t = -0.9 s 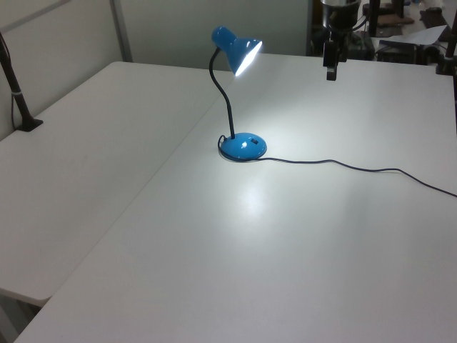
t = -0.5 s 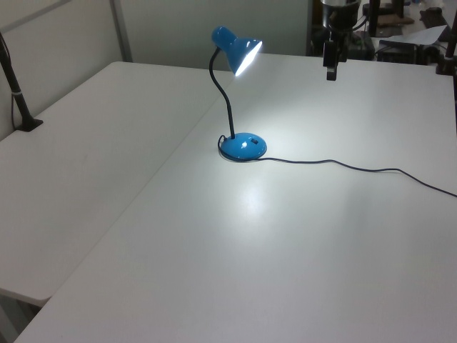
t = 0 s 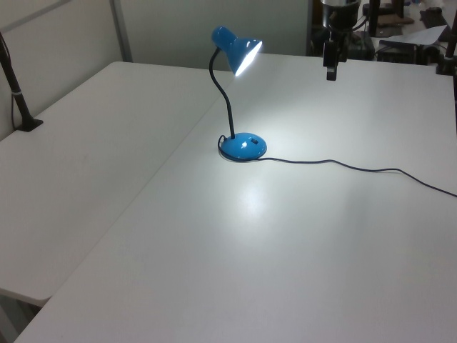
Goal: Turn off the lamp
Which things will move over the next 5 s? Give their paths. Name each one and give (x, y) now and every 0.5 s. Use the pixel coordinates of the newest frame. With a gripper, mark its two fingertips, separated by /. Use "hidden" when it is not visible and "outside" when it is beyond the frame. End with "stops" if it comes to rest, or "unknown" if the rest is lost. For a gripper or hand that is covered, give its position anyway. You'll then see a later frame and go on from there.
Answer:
gripper: (342, 63)/(332, 80) (339, 70)/(335, 80) (337, 77)/(336, 77) (336, 78)/(336, 78) (333, 81)/(333, 81) (311, 101)/(311, 101) (287, 113)/(287, 113) (270, 130)/(270, 131) (262, 137)/(262, 138) (259, 139)/(259, 139) (257, 141)/(257, 142)

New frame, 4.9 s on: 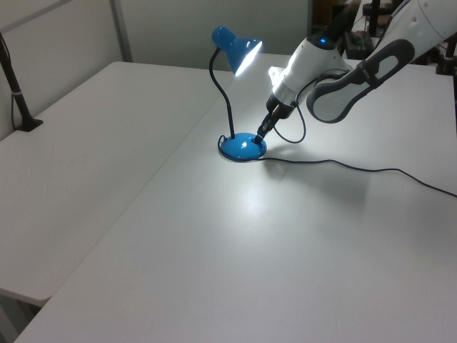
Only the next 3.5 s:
gripper: (257, 141)/(257, 141) (257, 141)/(257, 142) (258, 143)/(258, 143) (261, 144)/(261, 144) (290, 120)/(289, 120) (328, 88)/(325, 95) (344, 66)/(336, 84) unknown

